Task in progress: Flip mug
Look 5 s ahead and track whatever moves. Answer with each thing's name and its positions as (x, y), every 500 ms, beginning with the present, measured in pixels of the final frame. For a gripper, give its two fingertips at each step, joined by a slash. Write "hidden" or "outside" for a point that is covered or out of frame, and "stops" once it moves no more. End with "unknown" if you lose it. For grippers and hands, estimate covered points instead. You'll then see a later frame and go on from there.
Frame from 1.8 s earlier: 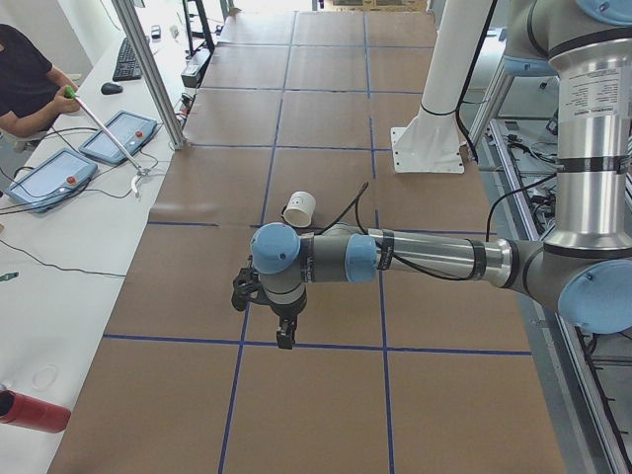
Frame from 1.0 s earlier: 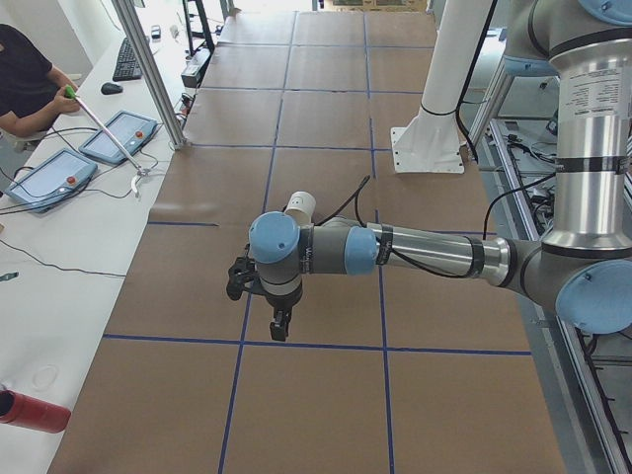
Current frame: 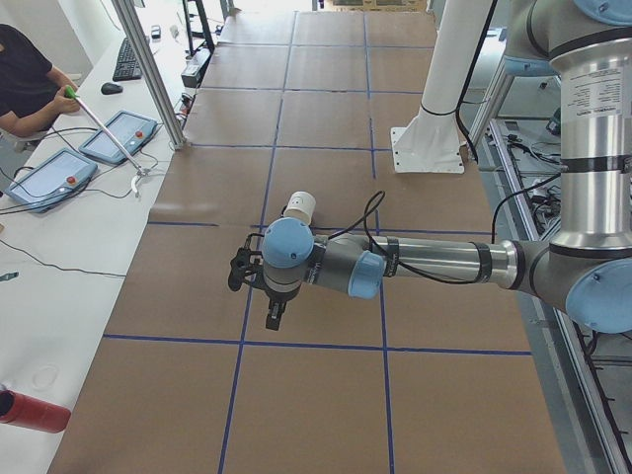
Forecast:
robot's left gripper: (278, 305)/(285, 271) (286, 277)/(287, 246) (283, 255)/(281, 225) (276, 224)/(270, 197) (283, 222)/(278, 196) (294, 220)/(290, 195) (293, 221)/(289, 196) (294, 219)/(290, 195) (297, 213)/(294, 189) (301, 208)/(298, 185) (302, 201)/(300, 184)

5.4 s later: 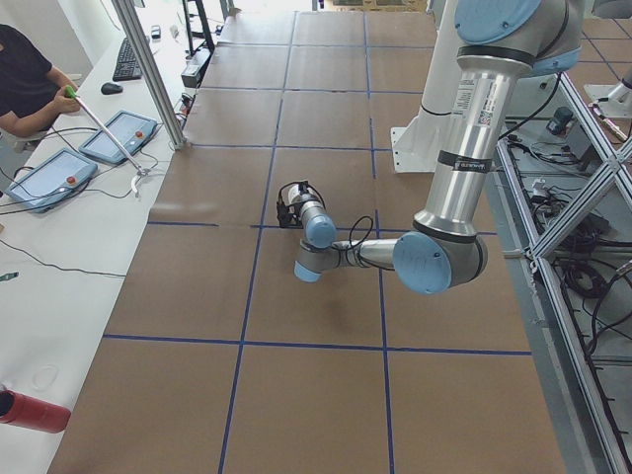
white mug with black handle: (297, 198) (296, 183) (294, 168) (292, 154) (289, 140) (291, 137) (295, 135) (299, 135) (304, 137) (308, 138) (312, 139)
robot's left gripper: (301, 191)/(301, 190) (303, 181)/(303, 180) (301, 167)/(301, 166) (291, 145)/(291, 143) (284, 128)/(284, 127) (287, 124)/(286, 123) (291, 124)/(290, 123) (292, 129)/(291, 128) (299, 131)/(299, 131) (303, 131)/(302, 130) (308, 132)/(308, 131)

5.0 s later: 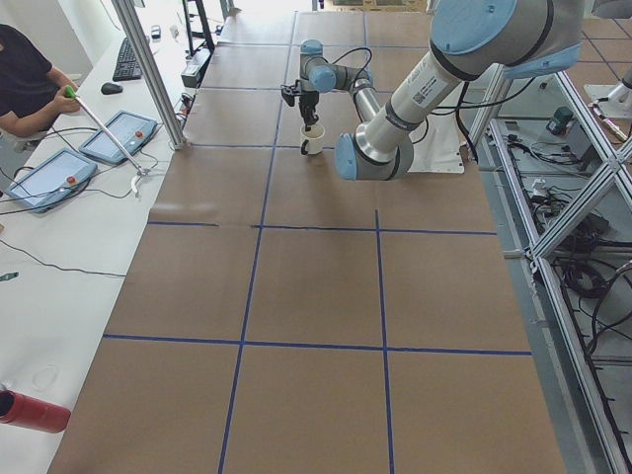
robot's left gripper: (308, 132)/(307, 131) (310, 132)/(309, 131) (310, 133)/(310, 132) (313, 134)/(310, 129) (316, 126)/(309, 112) (311, 132)/(308, 116) (294, 150)/(296, 132) (286, 189)/(294, 169) (293, 259)/(305, 233) (312, 339)/(323, 305) (303, 342)/(312, 306)

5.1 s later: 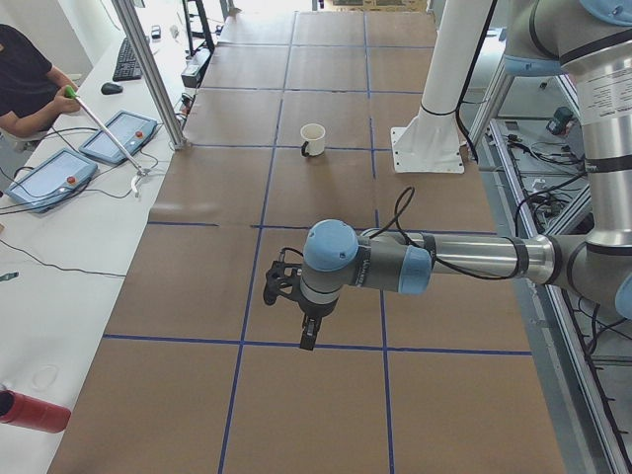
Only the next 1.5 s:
robot's left gripper: (297, 342)/(307, 306) (260, 346)/(272, 310) (267, 348)/(278, 312) (295, 363)/(303, 326)

